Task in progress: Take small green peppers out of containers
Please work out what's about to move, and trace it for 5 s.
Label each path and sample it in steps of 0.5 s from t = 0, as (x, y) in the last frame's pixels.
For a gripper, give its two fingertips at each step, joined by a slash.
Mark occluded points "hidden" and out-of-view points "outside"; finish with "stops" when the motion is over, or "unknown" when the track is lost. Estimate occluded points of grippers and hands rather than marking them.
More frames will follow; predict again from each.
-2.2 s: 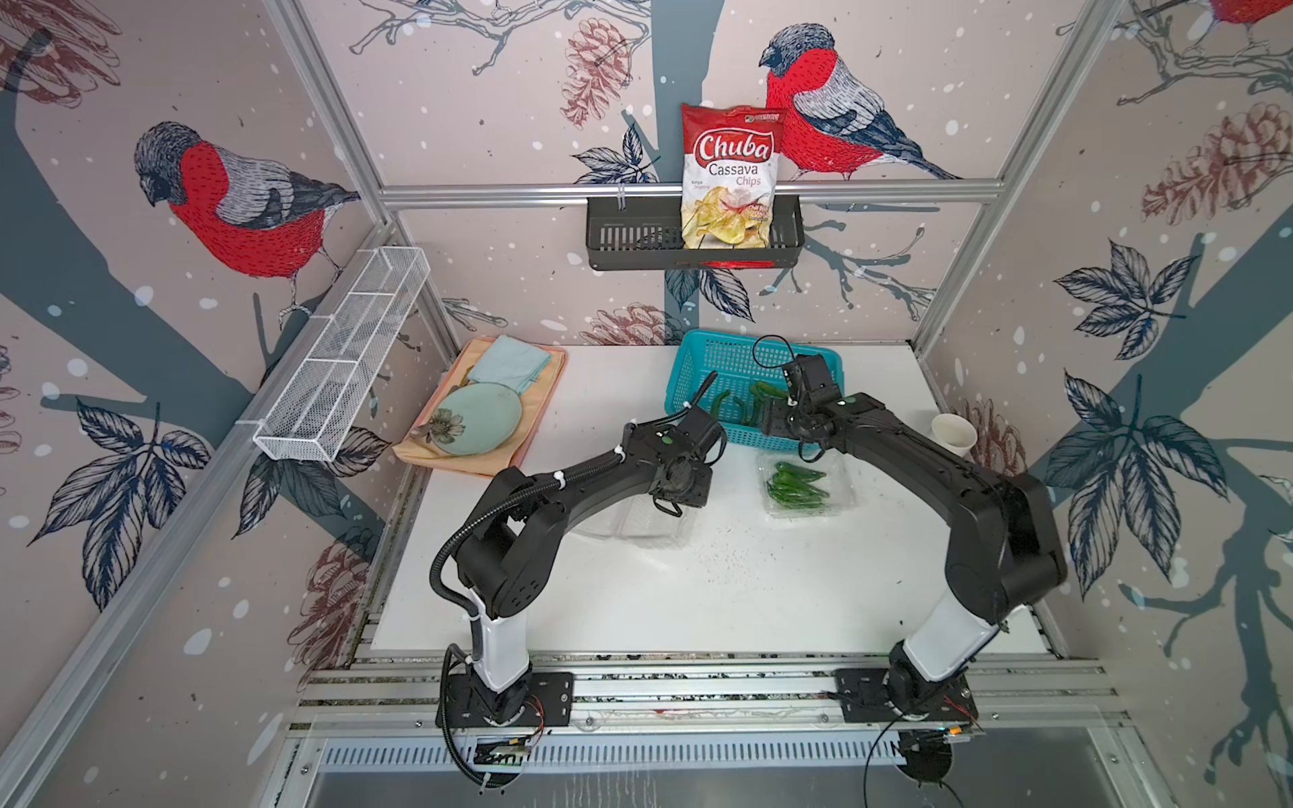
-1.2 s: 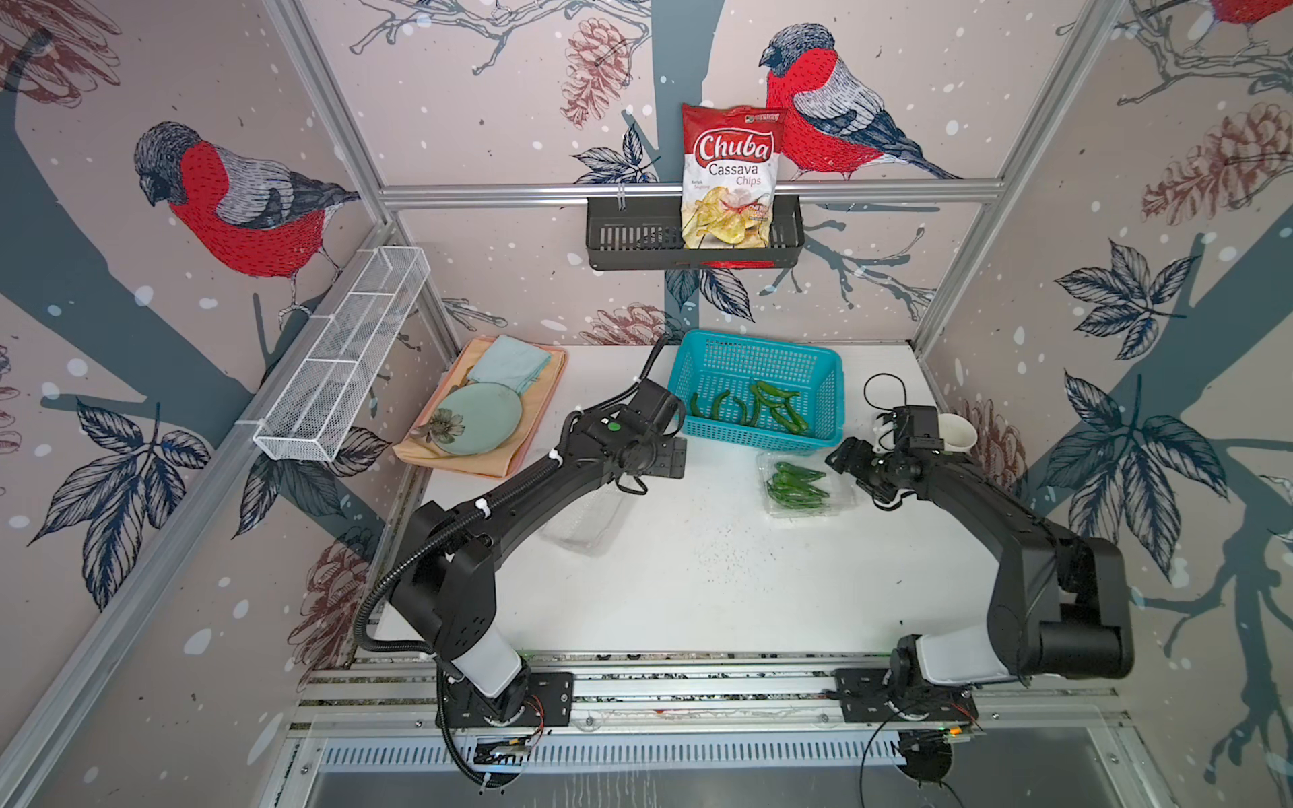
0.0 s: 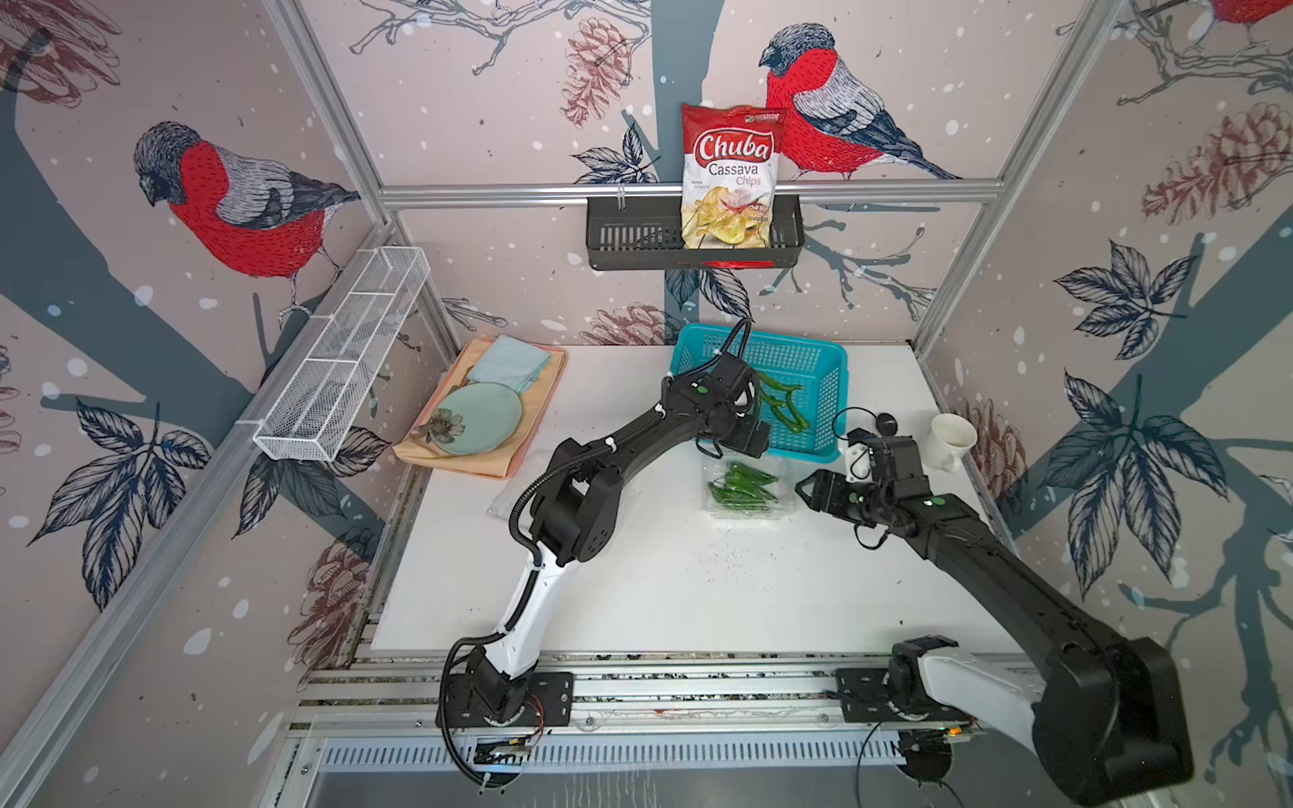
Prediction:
teal plastic basket: (760, 390) (748, 393) (741, 382) stops
robot's left gripper: (724, 433)/(765, 447) (721, 409)/(765, 421) (689, 456)/(734, 470) (727, 440)/(769, 452) (705, 424)/(747, 435) (708, 464)/(751, 476) (714, 454)/(760, 462) (728, 454)/(771, 456) (731, 460)/(773, 461) stops
robot's right gripper: (796, 488)/(825, 497) (791, 472)/(818, 483) (782, 429)/(809, 440) (778, 492)/(807, 500) (773, 528)/(801, 536) (791, 516)/(811, 525) (804, 507)/(822, 519) (792, 490)/(802, 502) (792, 490)/(800, 499) (789, 484)/(795, 492) (779, 486)/(787, 495)

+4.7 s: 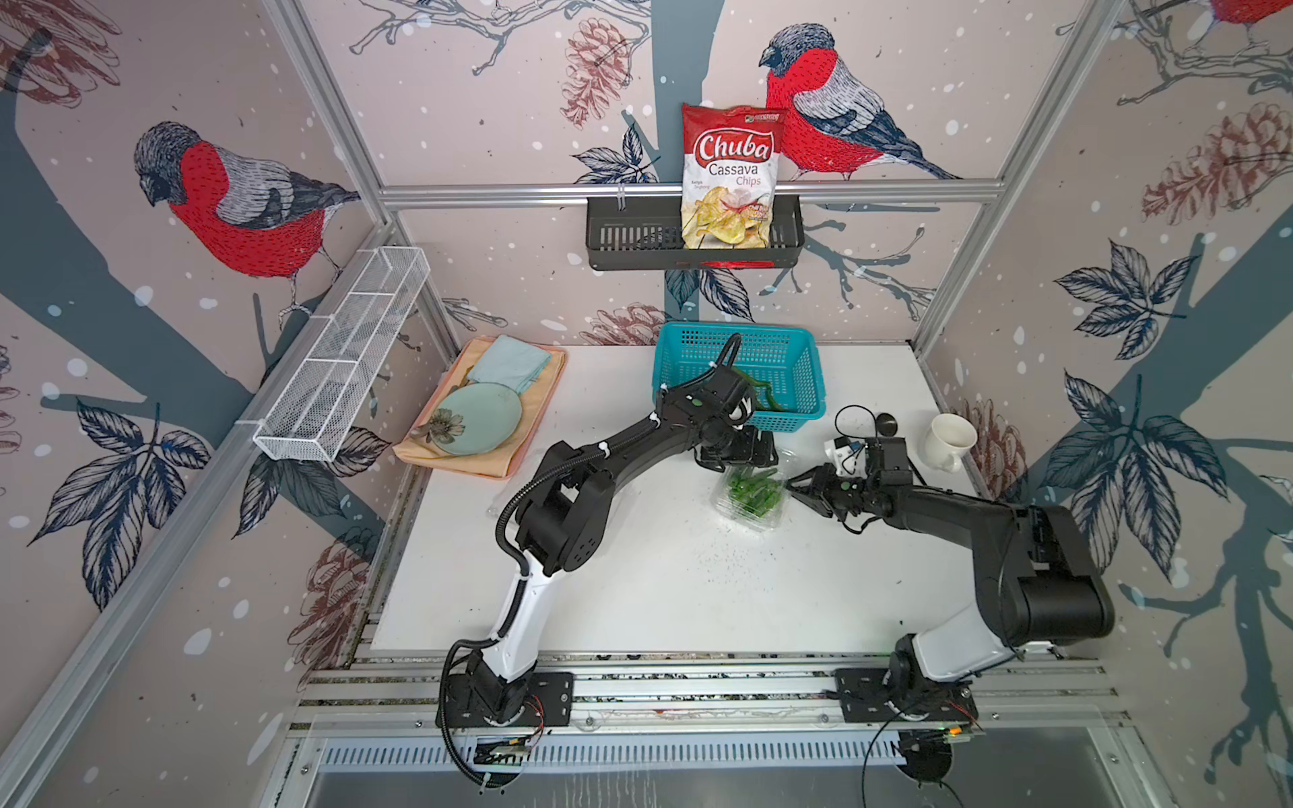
robot's right gripper: (784, 485)/(790, 492) (780, 489)/(787, 497) (789, 491)/(795, 496) (801, 493)/(813, 504) (786, 487)/(797, 496) (783, 493)/(797, 504) (791, 519)/(805, 530) (784, 516)/(796, 525) (786, 534)/(798, 542) (779, 524)/(789, 531) (775, 514)/(784, 521)

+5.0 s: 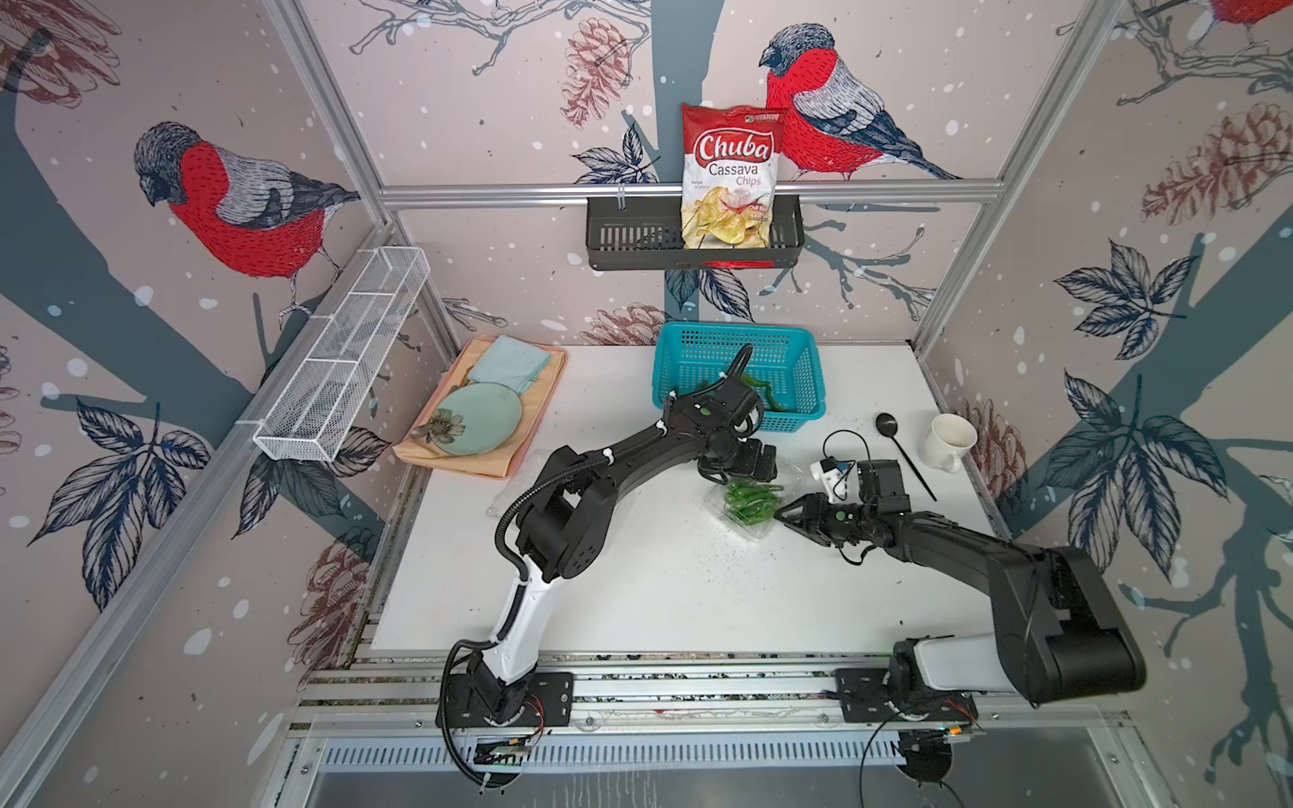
robot's left gripper: (731, 470)/(775, 476) (732, 470)/(775, 474) (732, 469)/(775, 472) (729, 470)/(773, 474) (706, 447)/(752, 456) (726, 479)/(769, 505) (727, 488)/(769, 516) (714, 475)/(752, 503) (697, 448)/(735, 471) (685, 426)/(728, 443) (730, 459)/(776, 489)
robot's right gripper: (775, 515)/(784, 522) (770, 507)/(784, 520) (775, 505)/(784, 514) (777, 507)/(779, 509) (777, 508)/(778, 508) (776, 502)/(777, 502) (773, 500)/(773, 501) (769, 499)/(769, 499) (769, 502)/(769, 502) (781, 513)/(782, 513) (787, 508)/(787, 508)

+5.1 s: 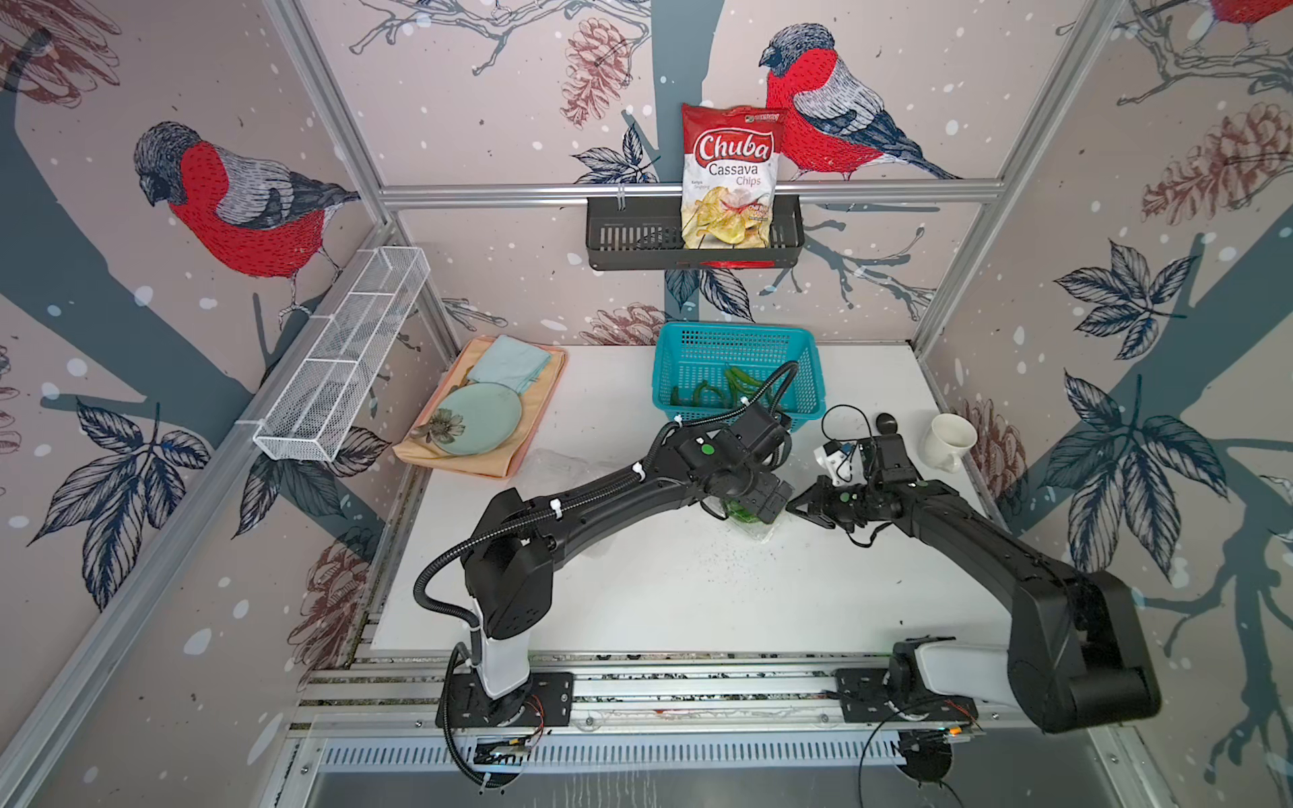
robot's left gripper: (735, 467)/(779, 500) (743, 484)/(777, 521) (737, 466)/(765, 493) (711, 438)/(742, 459) (668, 426)/(712, 442) (695, 423)/(735, 433) (734, 500)/(763, 517) (729, 520)/(749, 533) (735, 511)/(757, 525) (742, 509)/(754, 517) (748, 487)/(755, 492)
robot's right gripper: (787, 507)/(787, 507) (784, 501)/(784, 502) (782, 506)/(782, 506) (784, 515)/(784, 516) (786, 527)/(786, 528) (779, 517)/(799, 527) (785, 511)/(807, 523) (781, 511)/(804, 524) stops

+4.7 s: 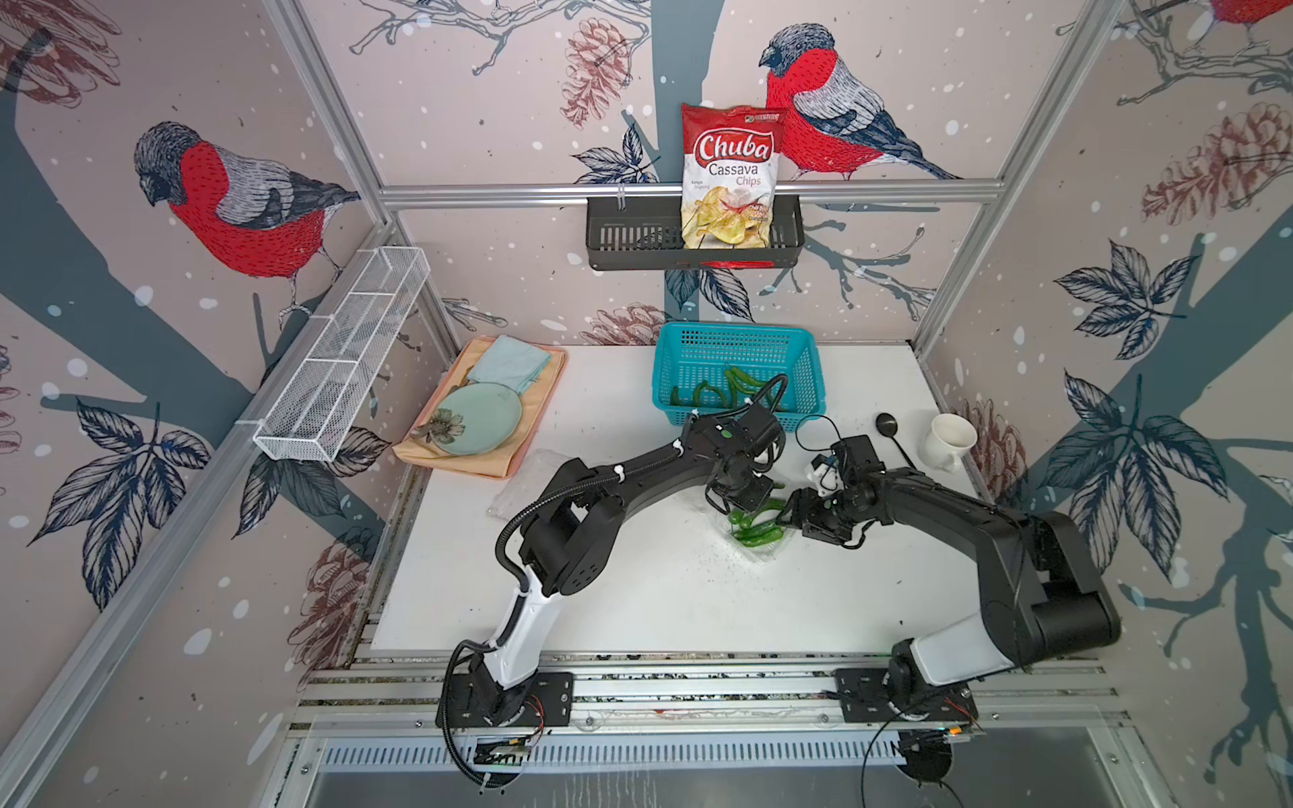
clear clamshell container with peppers: (727, 501) (727, 501) (727, 501) (724, 499) (708, 489) (698, 484) (695, 487) (689, 487) (690, 494) (689, 503) (683, 512)
small green pepper: (760, 505) (742, 461) (725, 417) (710, 382) stops
small green pepper: (739, 513) (741, 509) (742, 504) (741, 501) (730, 500) (720, 500) (711, 501) (705, 507) (706, 513) (706, 520) (705, 525)
small green pepper: (760, 537) (760, 537) (760, 537) (756, 534) (738, 520) (724, 511) (717, 511) (711, 513) (714, 521) (716, 528) (717, 533)
robot's left gripper: (749, 501)/(757, 505) (740, 451)/(747, 455) (698, 361)/(706, 361) (680, 393)/(714, 390) (674, 357)/(720, 358) (645, 429)/(690, 424) (694, 452)/(719, 456) (718, 500)/(732, 504) (738, 506)/(760, 514) (703, 492)/(728, 501) (699, 508)/(719, 519)
robot's right gripper: (777, 522)/(801, 533) (780, 517)/(804, 527) (777, 512)/(801, 523) (778, 517)/(803, 528) (786, 481)/(815, 491) (736, 486)/(767, 489) (755, 512)/(782, 523) (756, 480)/(783, 499) (755, 504)/(771, 514) (754, 512)/(762, 517) (754, 514)/(759, 517)

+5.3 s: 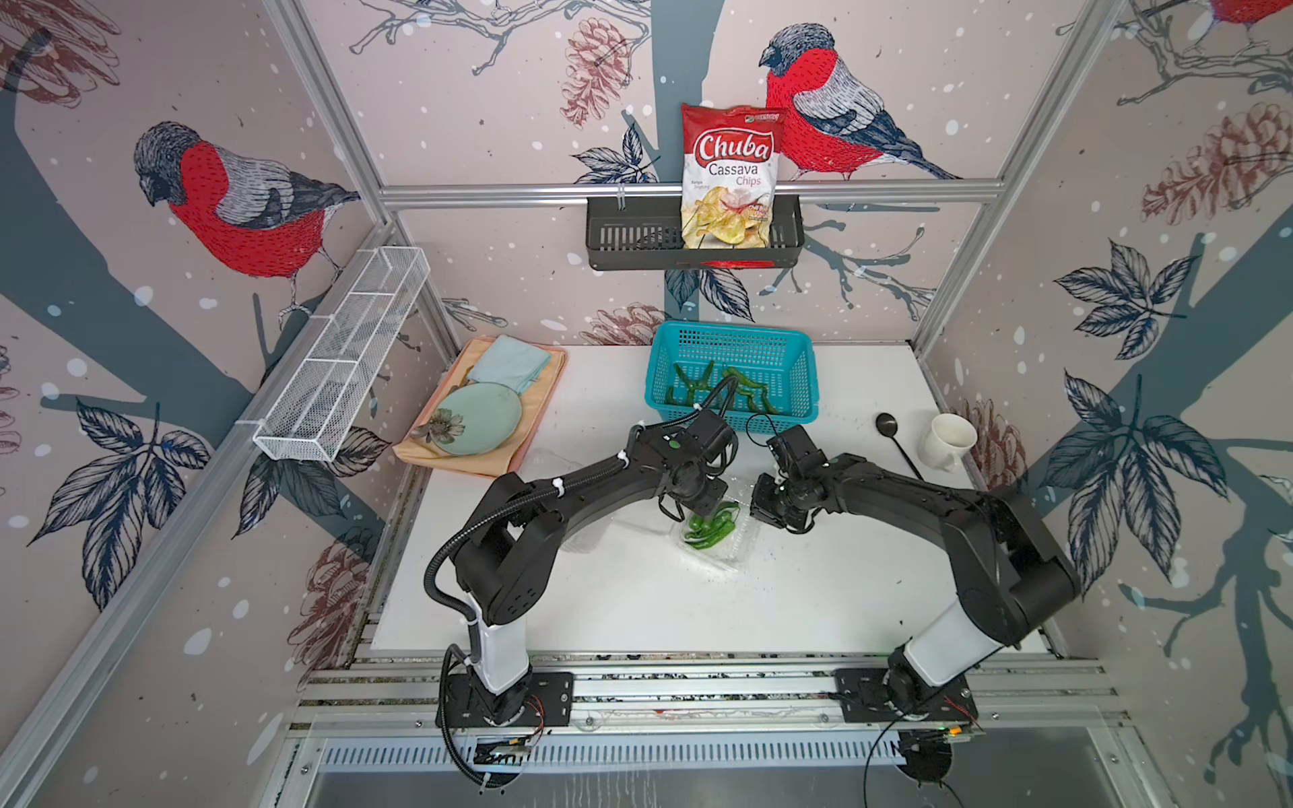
small green pepper: (705, 523) (705, 523) (709, 531) (708, 525) (707, 520) (713, 523) hidden hidden hidden (697, 392) (707, 394)
small green pepper: (715, 533) (719, 541) (723, 537) (728, 532) (735, 530) stops
robot's left gripper: (694, 492)/(715, 504) (700, 492)/(720, 505) (693, 511)/(710, 525) (705, 507)/(712, 513) (713, 483)/(718, 486) (713, 504)/(725, 512) (705, 519)/(723, 531) (715, 511)/(720, 515) (722, 469)/(727, 472) (708, 367)/(713, 369) (700, 384)/(705, 384)

